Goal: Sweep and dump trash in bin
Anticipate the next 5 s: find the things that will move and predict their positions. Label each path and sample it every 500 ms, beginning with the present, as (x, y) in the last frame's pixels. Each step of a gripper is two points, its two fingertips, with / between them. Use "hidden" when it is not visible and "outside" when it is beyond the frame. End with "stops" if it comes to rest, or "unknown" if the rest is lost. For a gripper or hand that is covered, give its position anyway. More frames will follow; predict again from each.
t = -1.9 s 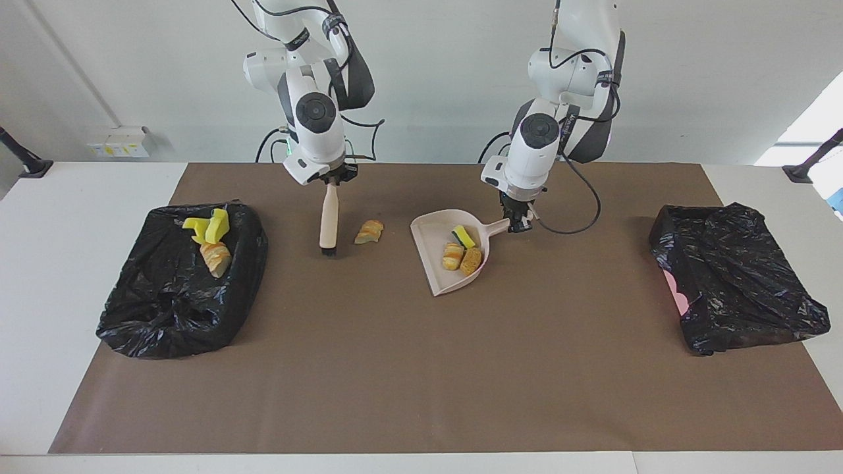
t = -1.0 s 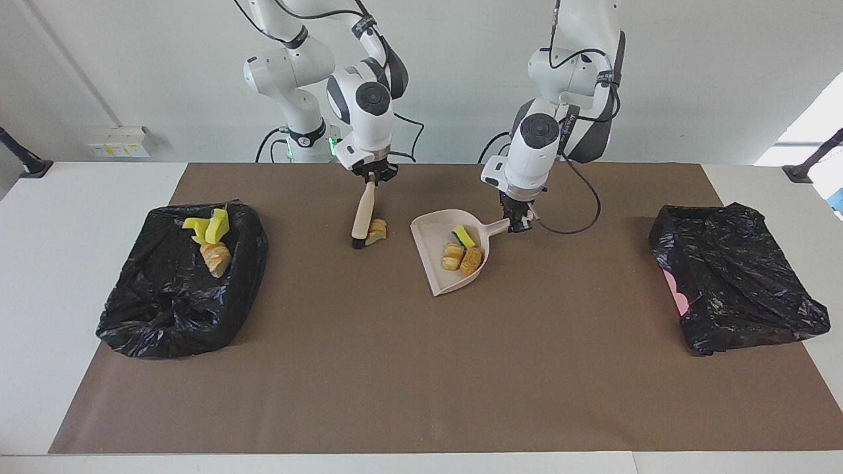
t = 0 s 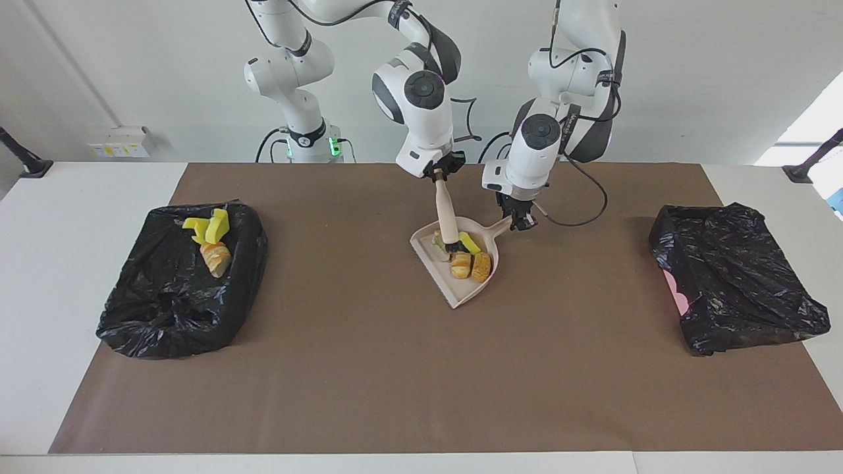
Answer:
beige hand brush: (445, 212) (440, 209) (417, 193) (431, 188) (445, 192) (458, 201) stops
pale pink dustpan: (458, 258) (465, 262) (531, 287) (659, 270) (728, 253) (787, 249) (781, 244) (782, 233) (794, 214) (759, 240) (723, 275)
long croissant: (441, 246) (444, 251) (504, 283) (624, 279) (692, 260) (756, 249) (729, 248) (707, 262) (702, 266) (702, 266) hidden
small striped croissant: (460, 265) (469, 269) (537, 293) (658, 279) (726, 261) (796, 257) (765, 258) (733, 267) (731, 270) (731, 270) hidden
golden brown bread roll: (481, 266) (489, 269) (560, 284) (679, 262) (746, 245) (822, 247) (789, 248) (755, 257) (761, 261) hidden hidden
yellow and green sponge: (468, 242) (473, 246) (524, 270) (630, 257) (695, 238) (774, 233) (751, 232) (734, 231) (701, 243) hidden hidden
robot's left gripper: (506, 219)/(513, 227) (528, 226)/(538, 231) (596, 215)/(610, 217) (685, 188)/(698, 189) (772, 169)/(788, 172) (824, 179)/(842, 183) (826, 171)/(842, 177) outside outside (800, 178)/(817, 185) (720, 203)/(737, 207)
robot's right gripper: (426, 175)/(435, 174) (407, 167)/(416, 166) (410, 156)/(420, 155) (435, 164)/(443, 164) (447, 177)/(455, 177) (453, 182)/(461, 182) (450, 182)/(466, 182) (440, 172)/(472, 174) (411, 167)/(447, 167) (381, 164)/(421, 161) (327, 173)/(370, 164)

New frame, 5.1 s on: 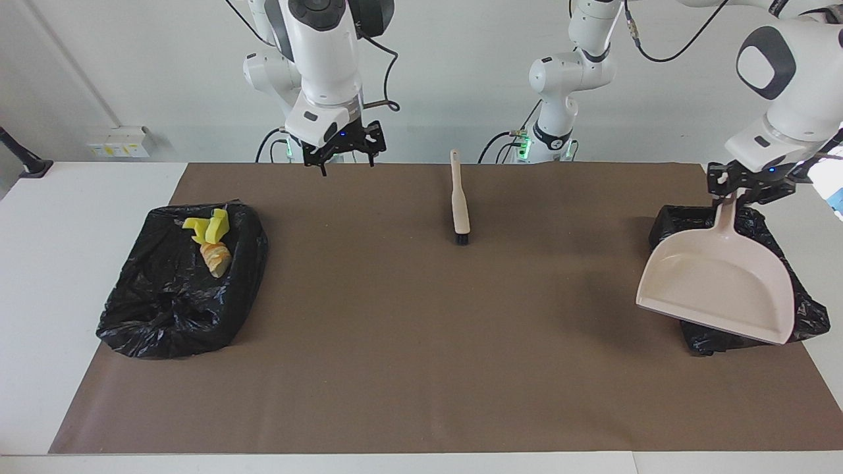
pale pink dustpan: (718, 279) (683, 284) (560, 299) (488, 328) (458, 332) stops
robot's left gripper: (705, 206)/(722, 209) (584, 225)/(598, 225) (475, 254)/(487, 254) (457, 270)/(469, 270) (444, 271)/(456, 272) (449, 271)/(481, 270) (500, 262)/(536, 257) (556, 257)/(592, 253) (621, 222)/(661, 221) (644, 188)/(690, 188) (646, 165)/(693, 166)
robot's right gripper: (320, 174)/(364, 165) (246, 177)/(295, 172) (186, 174)/(235, 175) (176, 164)/(223, 166) stops

